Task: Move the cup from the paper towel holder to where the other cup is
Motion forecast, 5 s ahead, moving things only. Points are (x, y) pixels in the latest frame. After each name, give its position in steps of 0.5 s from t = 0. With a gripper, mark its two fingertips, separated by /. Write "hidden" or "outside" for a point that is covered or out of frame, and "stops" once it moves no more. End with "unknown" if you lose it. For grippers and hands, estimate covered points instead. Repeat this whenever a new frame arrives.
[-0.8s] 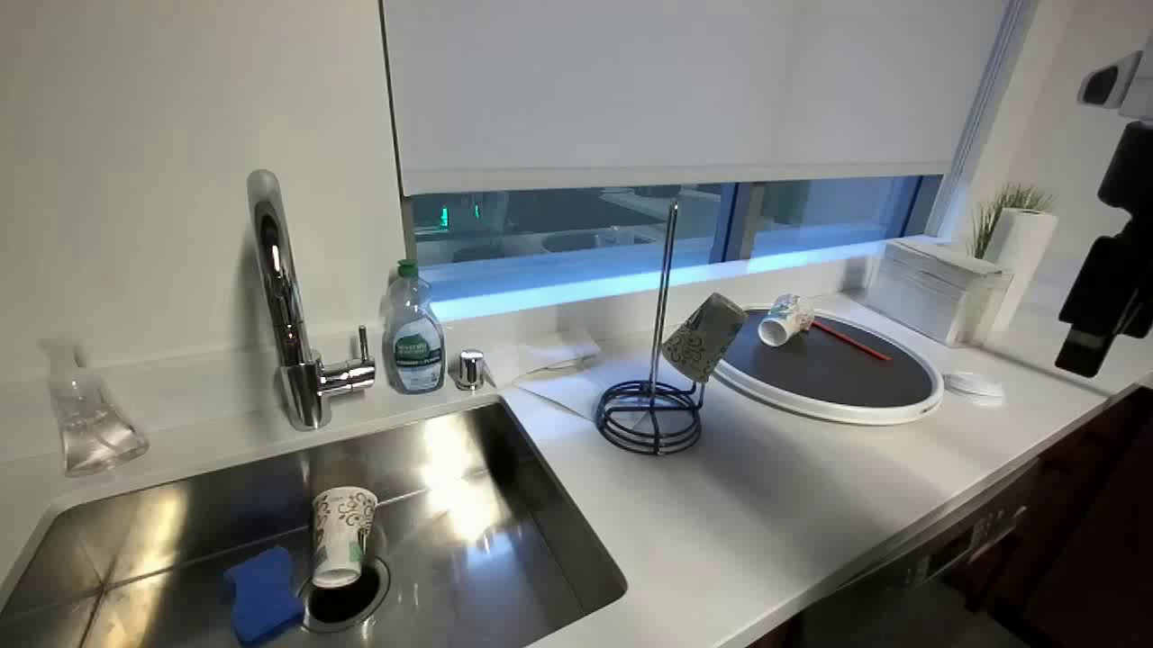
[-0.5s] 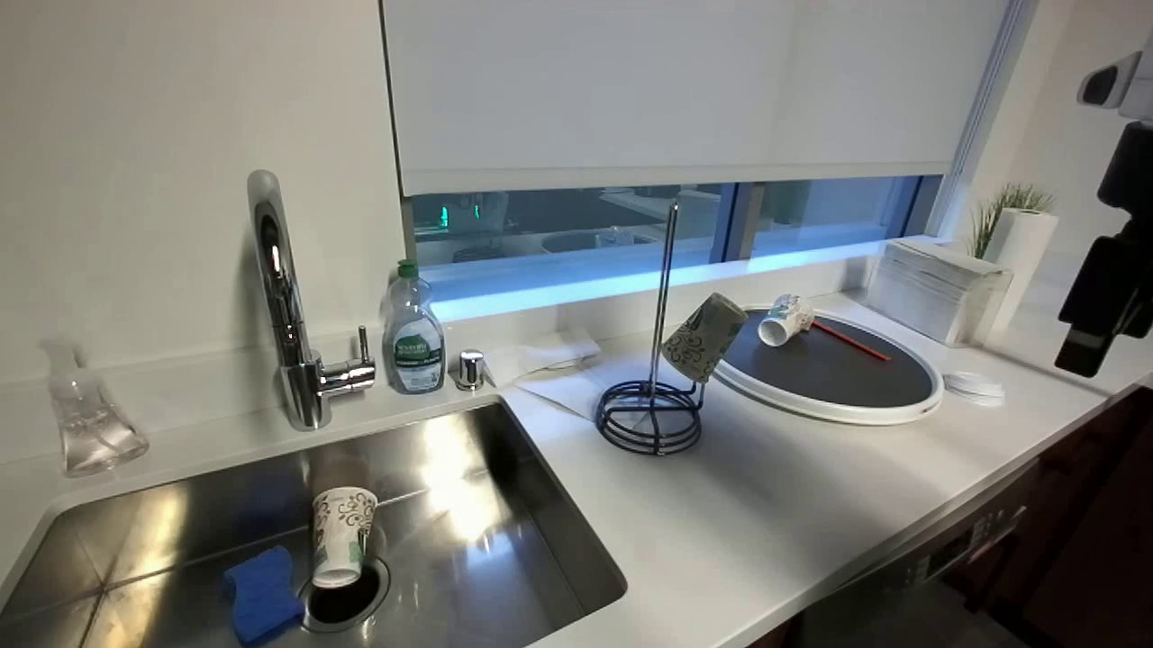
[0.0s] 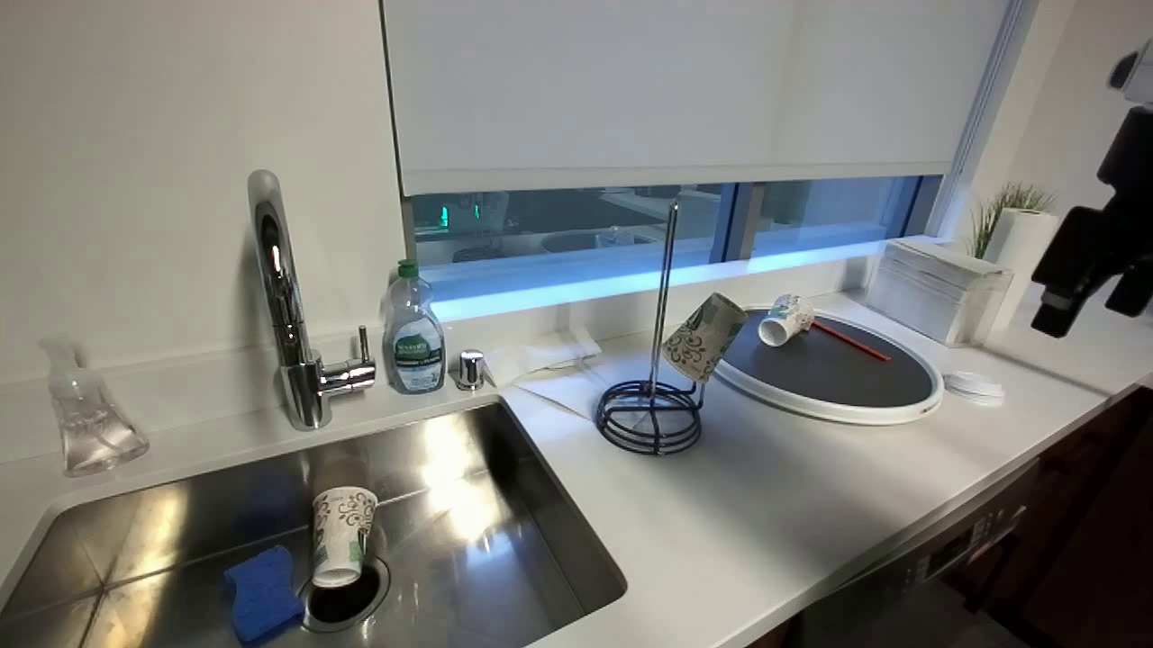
gripper: (1117, 309)/(1045, 329) (988, 257)/(926, 250) (950, 260)/(891, 251) (915, 274)/(858, 257) (831, 294)/(783, 270) (788, 302)/(743, 278) (766, 312)/(721, 290) (760, 317)/(716, 297) (746, 319)/(714, 304) (744, 316)/(714, 303) (749, 310)/(719, 296)

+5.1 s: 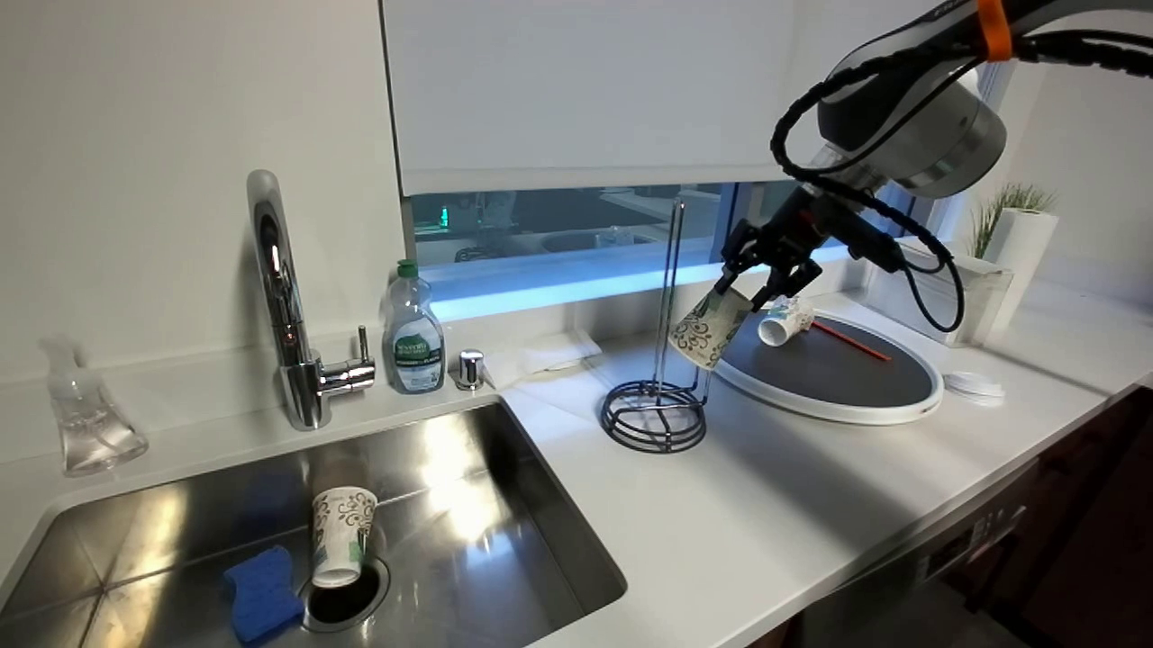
patterned paper cup: (710, 326) (719, 308) (732, 287) (759, 272) (797, 264) (845, 280) (871, 323) (867, 353) (860, 360) stops
gripper: (751, 308)/(721, 293) (759, 293)/(729, 277) (776, 269)/(746, 251) (790, 250)/(760, 230) (822, 233)/(791, 213) (895, 258)/(858, 249) (907, 303)/(868, 298) (903, 331)/(866, 327) (912, 323)/(857, 317) (914, 297)/(858, 289) (925, 280)/(867, 270)

